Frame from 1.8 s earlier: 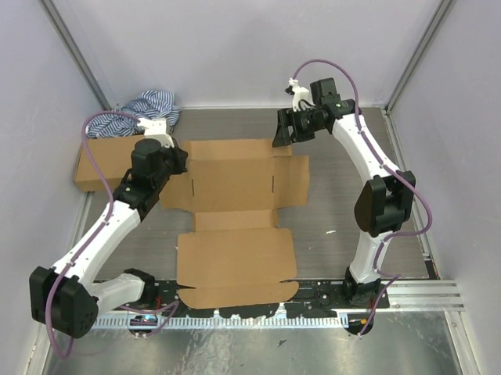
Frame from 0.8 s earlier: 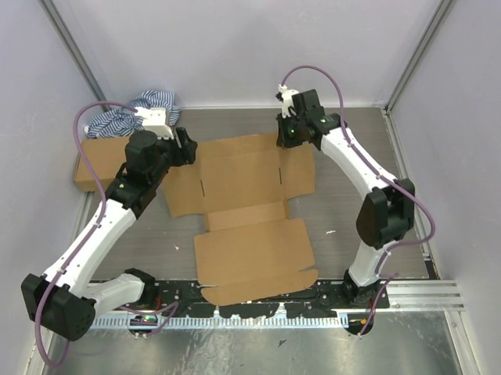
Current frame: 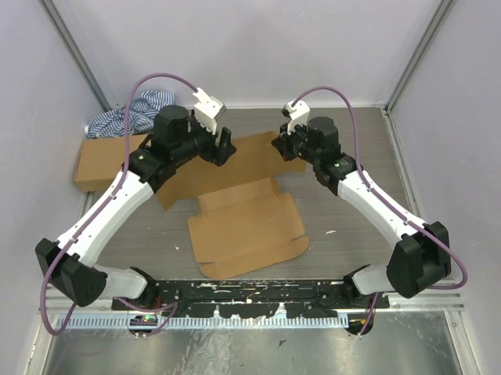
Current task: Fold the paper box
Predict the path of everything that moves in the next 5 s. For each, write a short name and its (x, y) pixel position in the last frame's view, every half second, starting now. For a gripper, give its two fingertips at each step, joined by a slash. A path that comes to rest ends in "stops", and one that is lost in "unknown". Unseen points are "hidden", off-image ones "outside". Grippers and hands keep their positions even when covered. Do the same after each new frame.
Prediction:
foldable brown cardboard box: (236, 205) (236, 209) (234, 213) (233, 216) (246, 225) (254, 231) (243, 227) (240, 219) (246, 218) stops
robot's left gripper: (218, 136)/(235, 148) (219, 140)/(235, 153) (220, 137)/(236, 153) (225, 145)/(236, 158) (232, 161)/(233, 161) (232, 172)/(232, 172) (224, 169)/(224, 169) (231, 172)/(231, 172) (229, 167)/(229, 167) stops
robot's right gripper: (273, 141)/(273, 141) (271, 147)/(272, 147) (270, 152)/(270, 152) (270, 155)/(270, 155) (266, 155)/(274, 149) (277, 150)/(286, 145) (295, 136)/(298, 135) (314, 130)/(318, 131) (292, 144)/(296, 145) (282, 126)/(284, 127) (268, 143)/(269, 143)

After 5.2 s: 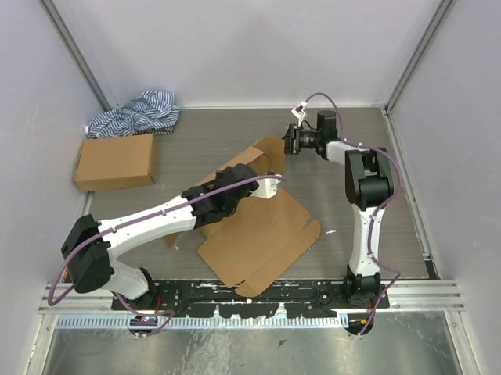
foldable brown cardboard box: (246, 220) (246, 223) (247, 223) (246, 223) (246, 222) (247, 221) (249, 219) (251, 217) (255, 220) (252, 216) (258, 225)
robot's left gripper: (229, 169)/(229, 169) (228, 169)/(228, 169) (226, 170)/(226, 170) (226, 171)/(226, 171) (226, 172)/(226, 172) (226, 173)/(226, 173) (224, 169)/(230, 184) (189, 162)/(212, 174) (151, 171)/(173, 166) (167, 184)/(183, 179) (152, 183)/(168, 176)
robot's right gripper: (270, 151)/(271, 151) (273, 160)/(275, 158) (269, 173)/(270, 169) (260, 179)/(262, 173) (252, 175)/(256, 168) (254, 169)/(254, 168) (261, 167)/(262, 167) (279, 169)/(280, 169) (291, 176)/(292, 176) (292, 177)/(292, 177) (295, 181)/(296, 181)

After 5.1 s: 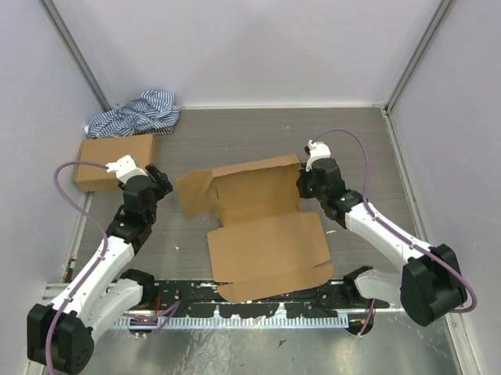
foldable brown cardboard box: (260, 227) (260, 226) (259, 225) (259, 225) (262, 226) (263, 227) (261, 227) (258, 226) (255, 225) (249, 226) (243, 227)
robot's left gripper: (148, 183)/(163, 174) (143, 192)/(157, 182) (153, 185)/(166, 179) (180, 178)/(190, 179) (196, 192)/(203, 195) (212, 204)/(218, 208) (208, 197)/(215, 200) (214, 196)/(220, 198) (211, 190)/(218, 192) (207, 188)/(214, 189) (199, 183)/(199, 183)
robot's right gripper: (298, 183)/(299, 182) (302, 182)/(303, 181) (299, 178)/(300, 178) (296, 179)/(297, 179) (295, 179)/(296, 178) (295, 179)/(296, 178) (296, 180)/(296, 180) (297, 183)/(298, 183) (296, 183)/(297, 183) (291, 186)/(292, 186) (283, 187)/(284, 187)

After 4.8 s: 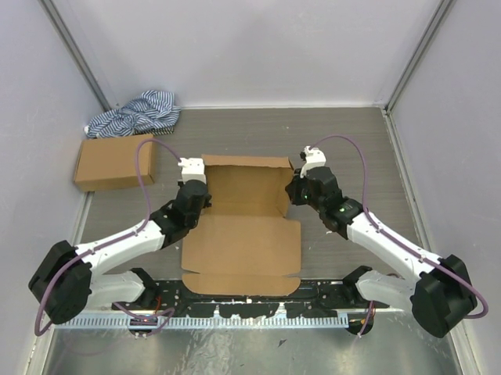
foldable brown cardboard box: (243, 227) (243, 229) (243, 231) (243, 230) (243, 222) (243, 220) (245, 222) (253, 228) (259, 231) (255, 231) (242, 221)
robot's left gripper: (202, 185)/(202, 185) (197, 185)/(199, 185) (185, 186)/(201, 185) (175, 186)/(189, 186) (147, 191)/(164, 191) (138, 198)/(157, 197) (140, 200)/(159, 200) stops
robot's right gripper: (287, 188)/(287, 188) (283, 187)/(284, 187) (282, 188)/(283, 188) (272, 187)/(289, 188) (273, 169)/(292, 170) (272, 169)/(284, 170) (274, 180)/(282, 179) (286, 183)/(287, 183) (286, 187)/(294, 184) (288, 186)/(288, 186) (284, 190)/(284, 191)

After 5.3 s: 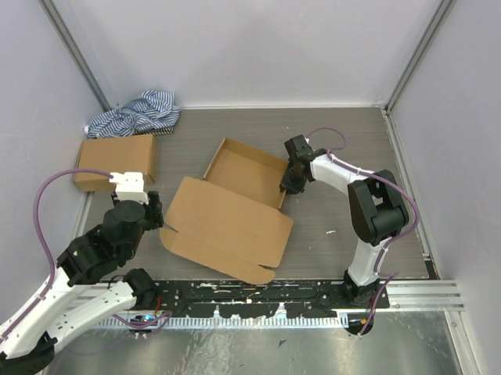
foldable brown cardboard box: (232, 211) (229, 214) (229, 214) (229, 214) (236, 197) (242, 183) (226, 193) (209, 204) (211, 208) (214, 205) (227, 188)
closed brown cardboard box: (115, 162) (115, 162) (115, 162) (115, 162) (119, 160) (123, 157) stops
robot's right gripper: (281, 191)/(285, 193) (265, 170)/(287, 174) (257, 161)/(271, 155) (251, 157)/(263, 149) (263, 163)/(264, 162) (320, 181)/(321, 182) (284, 204)/(290, 207) (247, 192)/(263, 187) (252, 190)/(263, 183) (252, 195)/(260, 190) (285, 199)/(286, 199)

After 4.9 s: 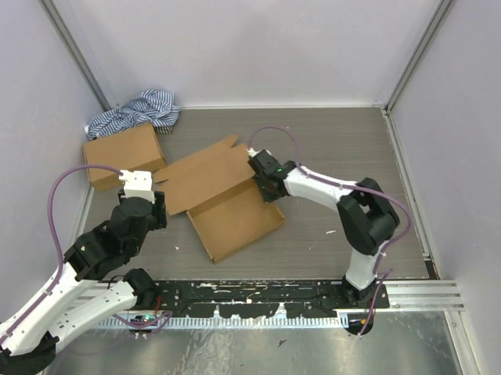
foldable brown cardboard box: (221, 196) (248, 164) (224, 181) (236, 191) (256, 194) (259, 195) (259, 195) (259, 195) (257, 196) (254, 196) (252, 195)
closed brown cardboard box: (124, 156) (124, 157) (118, 163) (112, 170) stops
robot's left gripper: (144, 202)/(163, 204) (145, 202)/(164, 204) (145, 202)/(164, 203) (149, 202)/(167, 202) (176, 191)/(197, 189) (181, 186)/(202, 177) (199, 183)/(213, 172) (208, 183)/(218, 174) (210, 173)/(216, 168) (212, 170)/(218, 168) (208, 174)/(208, 174)
robot's right gripper: (271, 198)/(271, 197) (288, 181)/(289, 181) (251, 204)/(251, 204) (297, 196)/(297, 196) (298, 216)/(300, 216) (293, 189)/(320, 193) (309, 173)/(328, 182) (301, 179)/(312, 185) (293, 176)/(300, 178) (291, 175)/(292, 175) (291, 178)/(295, 178)

